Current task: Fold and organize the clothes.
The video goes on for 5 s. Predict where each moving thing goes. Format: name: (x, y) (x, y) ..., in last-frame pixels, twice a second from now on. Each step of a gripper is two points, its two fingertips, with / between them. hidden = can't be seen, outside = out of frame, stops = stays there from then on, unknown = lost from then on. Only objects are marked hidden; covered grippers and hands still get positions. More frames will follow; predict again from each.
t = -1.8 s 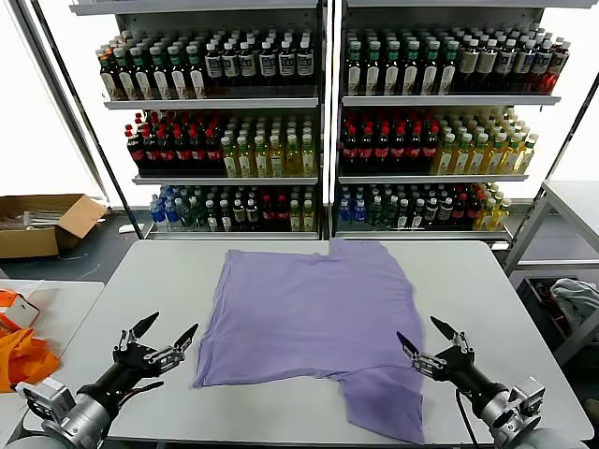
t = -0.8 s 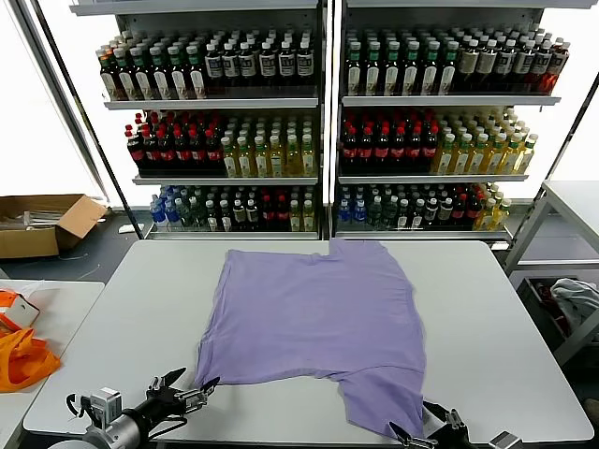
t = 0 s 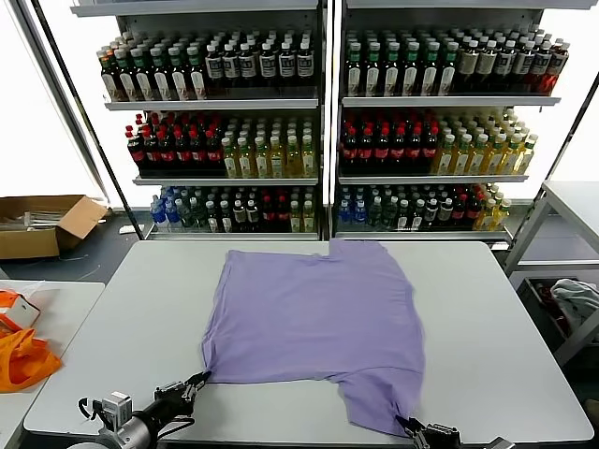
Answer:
purple t-shirt: (320, 324) (315, 325) (312, 324) (310, 315) (309, 301) (309, 298) (310, 297) (310, 297) (310, 299) (310, 305) (306, 326)
robot's left gripper: (205, 380)/(207, 381) (198, 377)/(200, 377) (198, 359)/(200, 360) (198, 348)/(200, 348) (199, 318)/(201, 318) (196, 301)/(206, 302) (183, 315)/(211, 319) (192, 330)/(216, 332) (202, 331)/(208, 332) (201, 336)/(203, 336) (192, 361)/(194, 361)
robot's right gripper: (398, 414)/(396, 415) (385, 416)/(383, 417) (384, 387)/(382, 388) (396, 330)/(394, 330) (388, 287)/(387, 287) (390, 273)/(374, 275) (413, 307)/(382, 313) (405, 331)/(387, 334) (396, 339)/(394, 339) (400, 350)/(398, 351) (401, 384)/(399, 385)

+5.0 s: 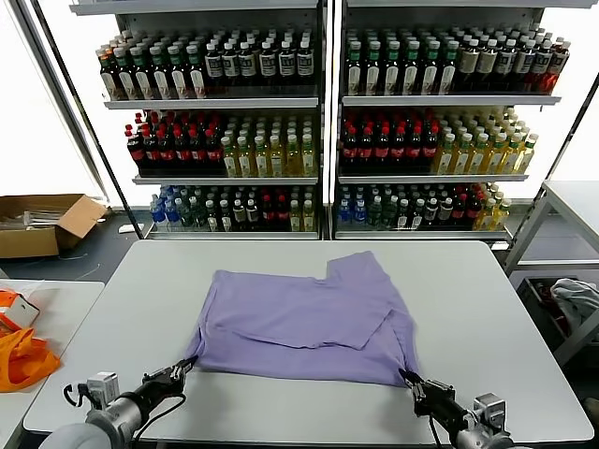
purple t-shirt: (306, 326) (300, 353) (299, 359) (299, 361) stops
robot's left gripper: (192, 361)/(194, 361) (180, 399)/(182, 399) (175, 410)/(180, 409) (147, 383)/(175, 383) (170, 333)/(199, 342) (184, 311)/(209, 318) (193, 303)/(217, 308) (200, 312)/(223, 318) (211, 320)/(228, 324) (212, 316)/(217, 317) (208, 312)/(209, 313)
robot's right gripper: (401, 384)/(399, 385) (407, 404)/(405, 405) (414, 397)/(403, 401) (431, 343)/(401, 356) (418, 291)/(390, 303) (391, 274)/(365, 283) (376, 275)/(352, 283) (366, 279)/(347, 285) (353, 285)/(348, 286) (352, 286)/(351, 287) (359, 280)/(358, 280)

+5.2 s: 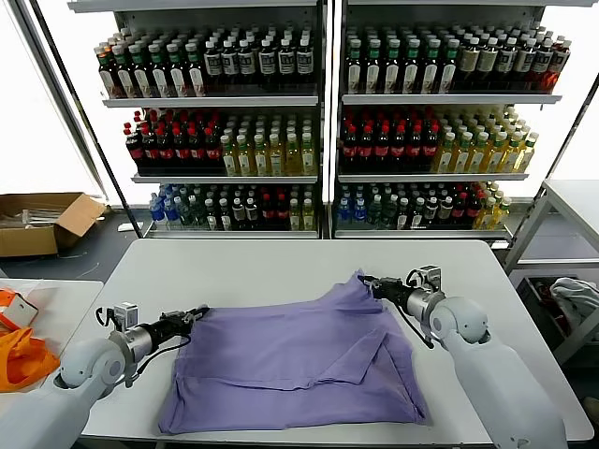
purple t-shirt: (297, 364) (296, 375) (295, 385) (296, 387) (297, 386) (298, 386) (298, 386) (240, 379) (152, 355) (178, 361) (201, 367)
robot's left gripper: (205, 309)/(207, 309) (199, 308)/(201, 308) (190, 354)/(192, 355) (166, 369)/(182, 372) (146, 380)/(183, 379) (167, 403)/(191, 400) (181, 400)/(184, 400) (121, 357)/(123, 357) (52, 304)/(55, 304) (117, 298)/(119, 298) (173, 326)/(175, 326)
robot's right gripper: (365, 276)/(363, 276) (384, 296)/(382, 297) (396, 350)/(394, 351) (420, 334)/(401, 341) (440, 322)/(407, 334) (441, 318)/(408, 330) (440, 318)/(407, 329) (441, 314)/(407, 326) (440, 314)/(406, 325) (437, 318)/(403, 328) (433, 320)/(399, 331)

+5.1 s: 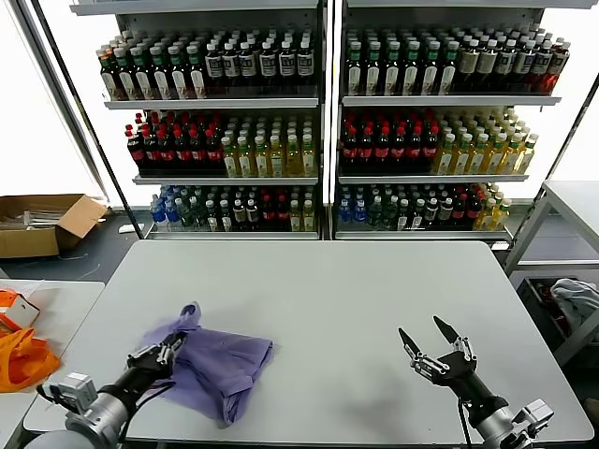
purple t-shirt: (204, 369) (203, 370) (203, 370) (203, 370) (205, 370) (161, 359) (117, 348) (91, 339) (132, 343) (194, 355) (230, 363)
robot's left gripper: (184, 331)/(186, 331) (225, 359)/(232, 361) (197, 335)/(225, 343) (147, 334)/(182, 340) (140, 346)/(174, 348) (157, 353)/(172, 354) (119, 331)/(122, 331) (25, 311)/(30, 311) (112, 312)/(115, 312) (229, 340)/(232, 339) (256, 333)/(269, 327)
robot's right gripper: (433, 320)/(399, 331) (430, 319)/(396, 330) (425, 319)/(391, 330) (423, 322)/(389, 333) (420, 329)/(386, 340) (422, 328)/(388, 340) (419, 323)/(384, 336) (412, 319)/(379, 333) (413, 322)/(380, 335) (410, 325)/(375, 339) (387, 332)/(354, 344)

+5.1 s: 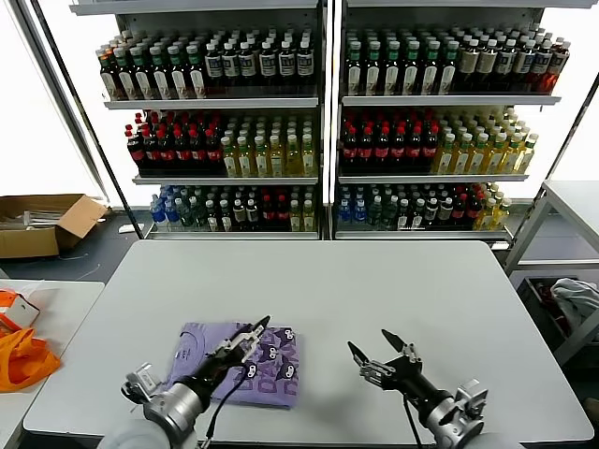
purple t-shirt: (235, 364) (235, 364) (233, 364) (235, 363) (301, 356) (313, 355) (325, 354) (332, 354) stops
robot's left gripper: (249, 326)/(265, 320) (207, 306)/(234, 298) (206, 303)/(233, 297) (206, 304)/(234, 299) (206, 304)/(233, 299) (212, 307)/(239, 303) (211, 309)/(239, 305) (216, 309)/(243, 304) (215, 308)/(241, 302) (207, 304)/(233, 298) (187, 299)/(218, 296)
robot's right gripper: (377, 334)/(344, 346) (322, 360)/(289, 372) (289, 367)/(269, 374) (289, 364)/(287, 365) (358, 357)/(356, 358) (413, 338)/(397, 344) (389, 322)/(355, 334) (374, 340)/(341, 349) (349, 323)/(315, 334) (343, 327)/(309, 337) (404, 286)/(367, 291)

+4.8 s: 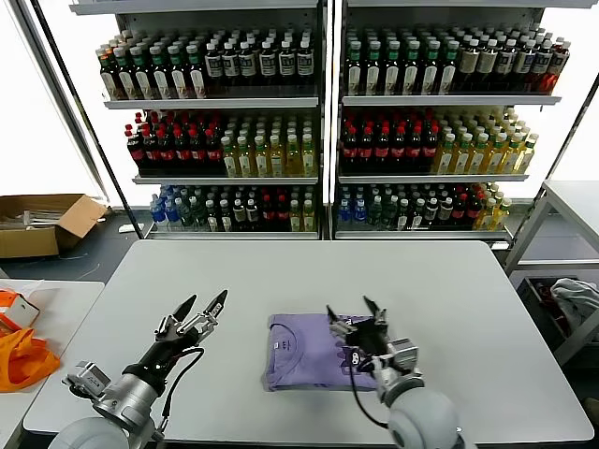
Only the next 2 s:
robot's left gripper: (196, 298)/(224, 294) (165, 294)/(199, 292) (139, 288)/(175, 287) (135, 286)/(171, 286) (133, 283)/(168, 283)
robot's right gripper: (366, 298)/(329, 306) (467, 285)/(427, 286) (519, 291)/(474, 291) (530, 295)/(484, 295) (547, 298)/(499, 297)

